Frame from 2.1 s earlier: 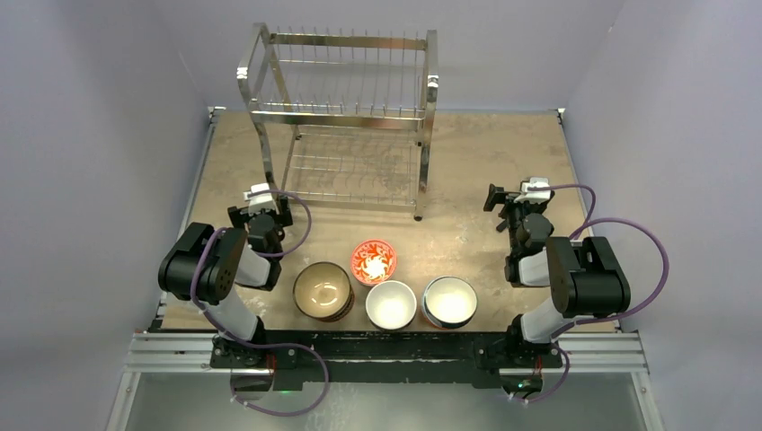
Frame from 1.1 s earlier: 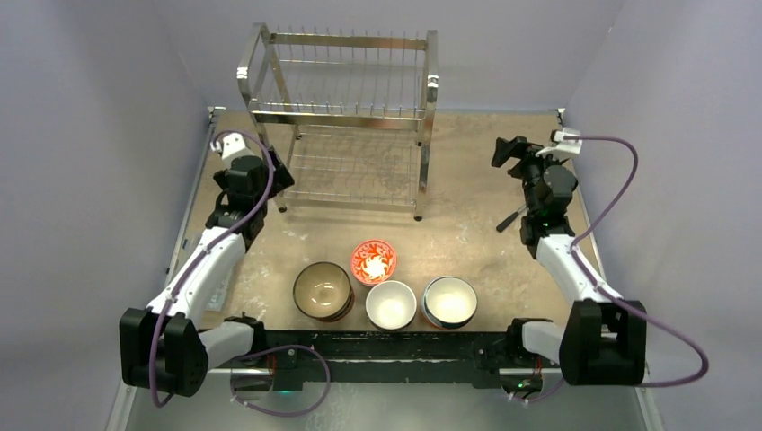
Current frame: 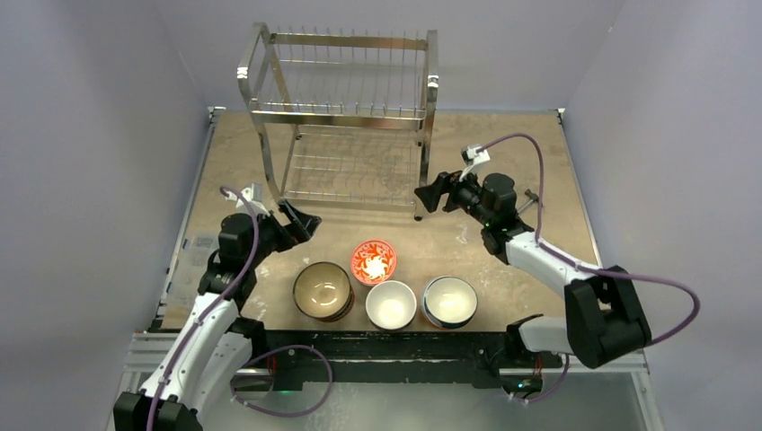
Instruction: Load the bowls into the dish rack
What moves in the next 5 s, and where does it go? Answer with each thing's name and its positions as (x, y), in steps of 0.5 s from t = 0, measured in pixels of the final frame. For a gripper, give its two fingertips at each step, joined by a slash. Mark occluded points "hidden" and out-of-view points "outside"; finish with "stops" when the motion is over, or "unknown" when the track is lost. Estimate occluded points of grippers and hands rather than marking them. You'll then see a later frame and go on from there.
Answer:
orange patterned bowl: (374, 262) (374, 262) (374, 262) (374, 262) (374, 262) (374, 262) (374, 262) (373, 263) (372, 264) (377, 255) (395, 230)
robot's left gripper: (294, 228)/(318, 218) (296, 220)/(319, 213) (296, 223)/(319, 215) (295, 227)/(319, 218) (294, 231)/(318, 220) (296, 235)/(321, 226) (289, 228)/(318, 218) (291, 227)/(320, 219) (292, 226)/(321, 219) (297, 223)/(324, 217) (311, 227)/(334, 223)
robot's right gripper: (416, 189)/(438, 181) (417, 182)/(418, 182) (425, 180)/(429, 180) (431, 168)/(458, 165) (435, 181)/(463, 175) (410, 219)/(430, 211) (379, 246)/(401, 234) (375, 257)/(389, 249) (387, 253)/(387, 252) (388, 242)/(388, 242) (412, 222)/(412, 222)

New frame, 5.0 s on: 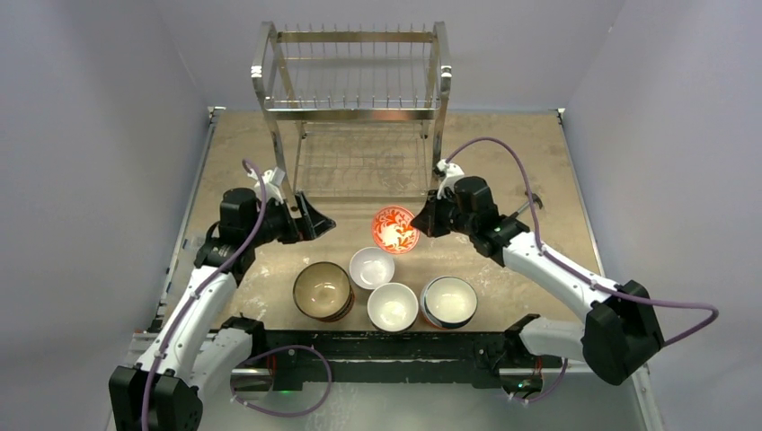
metal two-tier dish rack: (354, 116) (354, 116) (354, 116) (354, 116) (354, 116) (354, 116) (354, 116) (354, 116) (354, 117) (355, 124) (358, 135)
orange patterned bowl: (395, 230) (395, 230) (398, 230) (393, 231) (395, 230) (389, 229) (381, 226) (373, 223) (367, 225) (362, 224) (358, 220)
robot's left gripper: (310, 226)/(334, 223) (356, 235)/(368, 232) (371, 236)/(381, 234) (385, 247)/(396, 244) (386, 247)/(395, 244) (384, 252)/(395, 247) (374, 247)/(386, 240) (363, 240)/(374, 233) (356, 244)/(369, 238) (350, 242)/(365, 237) (344, 234)/(361, 230)
robot's right gripper: (412, 222)/(412, 222) (408, 223)/(408, 223) (405, 221)/(405, 220) (404, 221)/(404, 221) (406, 220)/(406, 220) (404, 217)/(413, 215) (426, 197)/(445, 197) (423, 173)/(448, 172) (426, 169)/(432, 168) (422, 189)/(427, 187) (419, 213)/(422, 211)

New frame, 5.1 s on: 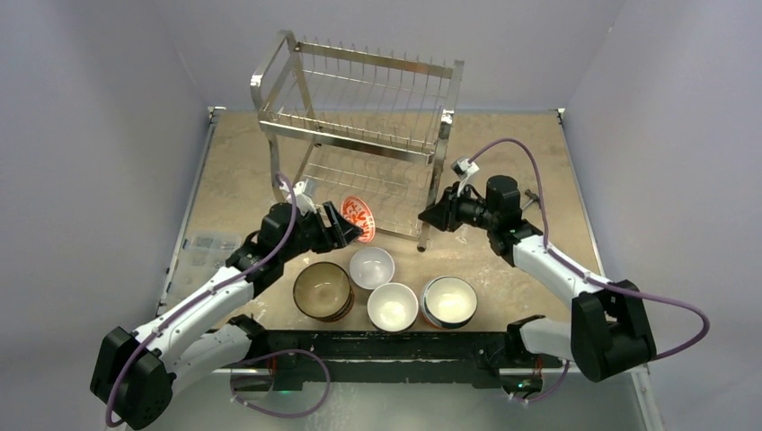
orange patterned bowl: (357, 219) (351, 231) (346, 248) (345, 253) (344, 253) (343, 245) (341, 231) (363, 225) (385, 243) (396, 254) (410, 261)
small white bowl: (371, 268) (386, 264) (405, 263) (410, 269) stops
robot's left gripper: (343, 234)/(360, 230) (343, 222)/(347, 221) (350, 217)/(351, 217) (340, 228)/(359, 228) (353, 248)/(370, 247) (366, 248)/(368, 248) (355, 231)/(357, 231) (372, 232)/(373, 233) (391, 267)/(392, 270) (404, 279)/(404, 281) (410, 283)/(409, 286)
robot's right gripper: (419, 215)/(422, 213) (418, 223)/(431, 213) (418, 227)/(436, 214) (418, 230)/(437, 217) (418, 234)/(437, 222) (419, 235)/(439, 223) (420, 234)/(440, 222) (419, 239)/(436, 227) (417, 244)/(429, 234) (414, 251)/(424, 243) (412, 255)/(420, 251)

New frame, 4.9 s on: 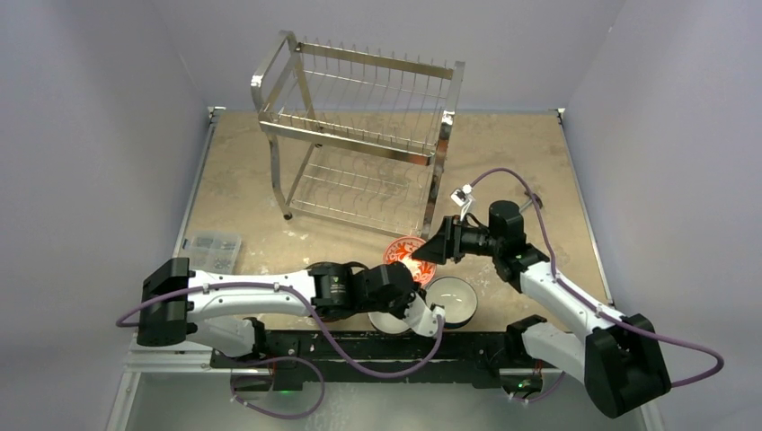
orange patterned bowl: (410, 261) (411, 262) (415, 256) (417, 249) (418, 248) (418, 250) (418, 253) (418, 254) (419, 254) (415, 251) (405, 236)
robot's left gripper: (410, 284)/(409, 286) (410, 281)/(409, 283) (414, 252)/(410, 288) (385, 231)/(413, 266) (358, 221)/(391, 230) (382, 240)/(401, 247) (398, 250)/(409, 256) (409, 252)/(414, 255) (408, 254)/(414, 255) (403, 253)/(410, 253) (389, 240)/(397, 237)
robot's right gripper: (412, 254)/(420, 251) (412, 253)/(413, 253) (415, 251)/(417, 251) (419, 243)/(421, 242) (420, 240)/(422, 239) (417, 241)/(418, 239) (414, 241)/(415, 240) (415, 241)/(416, 239) (414, 243)/(418, 240) (411, 246)/(423, 236) (413, 243)/(429, 233)

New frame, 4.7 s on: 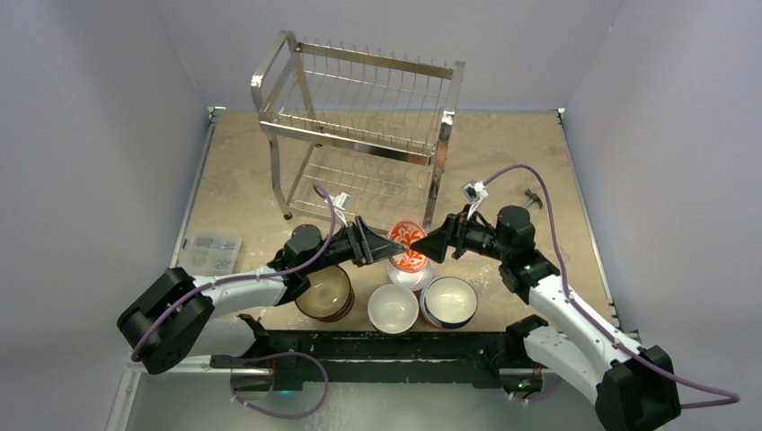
orange patterned bowl: (408, 246) (401, 226) (399, 209) (403, 192) (407, 179) (406, 170) (409, 165) (411, 165) stops
robot's left gripper: (396, 249)/(403, 247) (386, 230)/(396, 228) (383, 211)/(396, 209) (389, 196)/(403, 194) (393, 179)/(408, 179) (391, 168)/(410, 170) (394, 166)/(412, 168) (400, 168)/(420, 173) (401, 168)/(421, 174) (379, 170)/(409, 175) (345, 192)/(376, 195)
robot's right gripper: (411, 244)/(426, 234) (415, 243)/(432, 233) (417, 242)/(435, 231) (418, 241)/(437, 230) (422, 241)/(442, 229) stops

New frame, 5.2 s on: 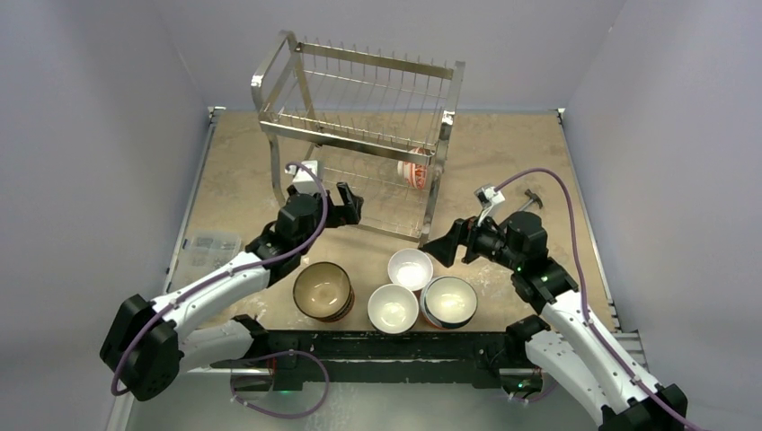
small white bowl: (410, 269) (410, 269) (410, 269) (410, 269) (410, 269) (406, 265) (395, 250) (407, 252) (423, 253) stops
robot's left gripper: (328, 199)/(361, 199) (338, 227)/(368, 226) (376, 245)/(400, 246) (386, 264)/(406, 263) (395, 270)/(405, 269) (397, 268)/(398, 268) (382, 249)/(383, 249) (400, 247)/(401, 247) (404, 245)/(405, 245) (393, 242)/(419, 246) (386, 240)/(417, 243)
robot's right gripper: (424, 245)/(446, 234) (428, 243)/(451, 233) (431, 240)/(455, 230) (431, 239)/(455, 230) (430, 238)/(454, 230) (430, 238)/(454, 231) (426, 239)/(449, 232) (420, 246)/(440, 239) (428, 244)/(431, 243) stops

